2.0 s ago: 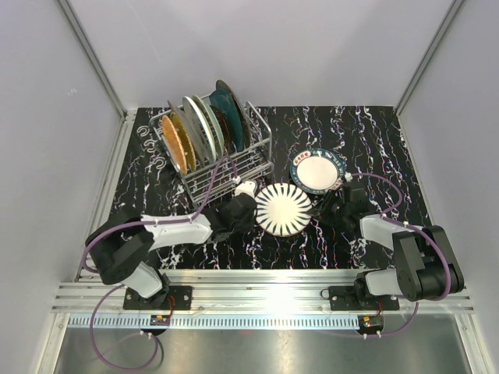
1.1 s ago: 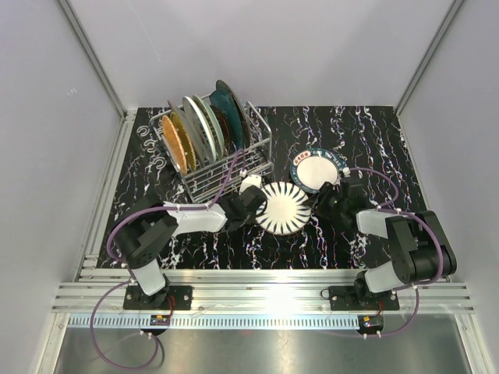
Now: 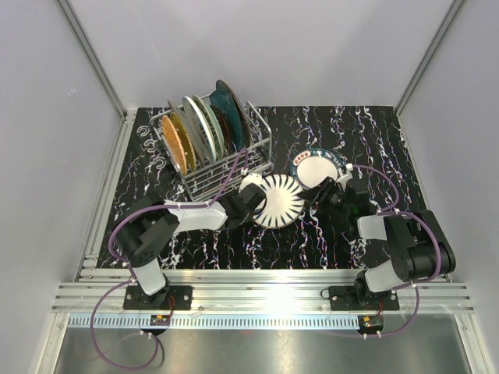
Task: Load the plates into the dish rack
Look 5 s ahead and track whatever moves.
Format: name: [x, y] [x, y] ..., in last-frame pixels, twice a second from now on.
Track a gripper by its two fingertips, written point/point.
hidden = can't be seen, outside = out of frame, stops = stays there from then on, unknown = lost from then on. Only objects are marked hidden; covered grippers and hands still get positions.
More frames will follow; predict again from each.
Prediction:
white plate with dark radial stripes: [278, 201] [278, 200] [278, 201] [279, 203] [290, 189] [301, 174] [306, 139] [286, 111] [271, 114] [260, 116] [254, 115]
robot's left gripper: [246, 210]/[246, 210] [246, 210]/[246, 210] [246, 210]/[246, 210] [250, 210]/[251, 210] [263, 196]/[267, 198] [259, 175]/[284, 185] [196, 131]/[230, 140] [108, 151]/[146, 145] [113, 177]/[148, 169] [116, 181]/[149, 172] [120, 180]/[153, 171]
robot's right gripper: [298, 194]/[301, 198] [295, 193]/[298, 196] [288, 201]/[290, 203] [291, 203]/[292, 204] [299, 199]/[301, 200] [315, 175]/[317, 176] [322, 139]/[325, 139] [301, 111]/[304, 111] [284, 115]/[287, 114] [270, 115]/[273, 114] [263, 111]/[266, 110]

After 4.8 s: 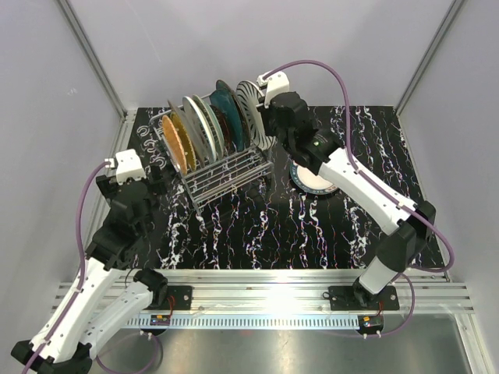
robot's right gripper: [266, 114]/[269, 113] [260, 111]/[263, 110] [257, 108]/[260, 107] [256, 109]/[259, 108] [253, 96]/[258, 94] [259, 89]/[268, 87] [312, 108]/[328, 109] [351, 165]/[363, 176] [341, 182]/[347, 196] [335, 173]/[339, 184] [333, 180]/[333, 181]

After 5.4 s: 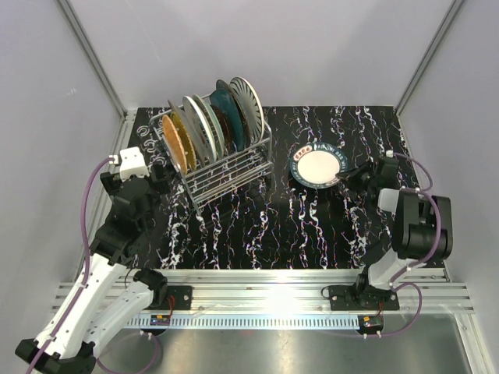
white plate with green lettered rim: [319, 165] [314, 145] [310, 128] [302, 125] [289, 127] [279, 124] [272, 117] [264, 112] [263, 109] [257, 109] [256, 109]
robot's right gripper: [337, 175]/[337, 175] [344, 134]/[344, 134] [334, 135]/[334, 135] [327, 129]/[327, 129] [312, 131]/[312, 131] [299, 124]/[299, 124] [288, 116]/[288, 116] [281, 113]/[281, 113] [279, 111]/[279, 111] [270, 112]/[274, 111] [267, 111]/[273, 110]

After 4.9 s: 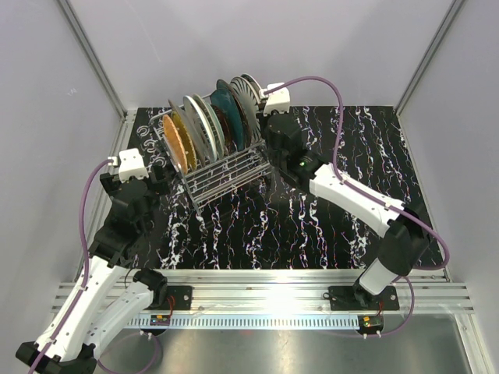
robot's right gripper: [268, 111]/[273, 110] [269, 108]/[273, 108] [266, 109]/[268, 109] [264, 107]/[266, 107] [260, 108]/[264, 107] [257, 101]/[262, 100] [267, 86]/[271, 86] [253, 93]/[259, 93] [256, 93]/[261, 93] stops

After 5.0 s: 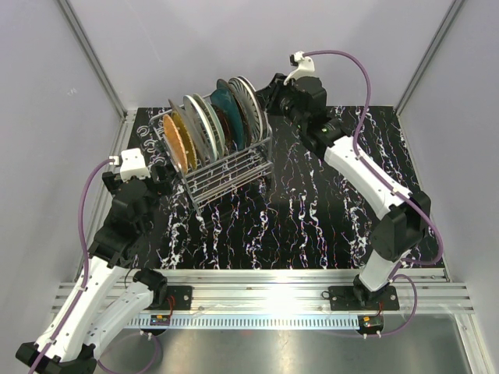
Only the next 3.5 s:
robot's right gripper: [257, 94]/[262, 94] [261, 70]/[271, 71] [292, 102]/[313, 104] [315, 166]/[339, 171] [323, 178]/[349, 186] [325, 175]/[349, 185] [325, 174]/[349, 186] unknown

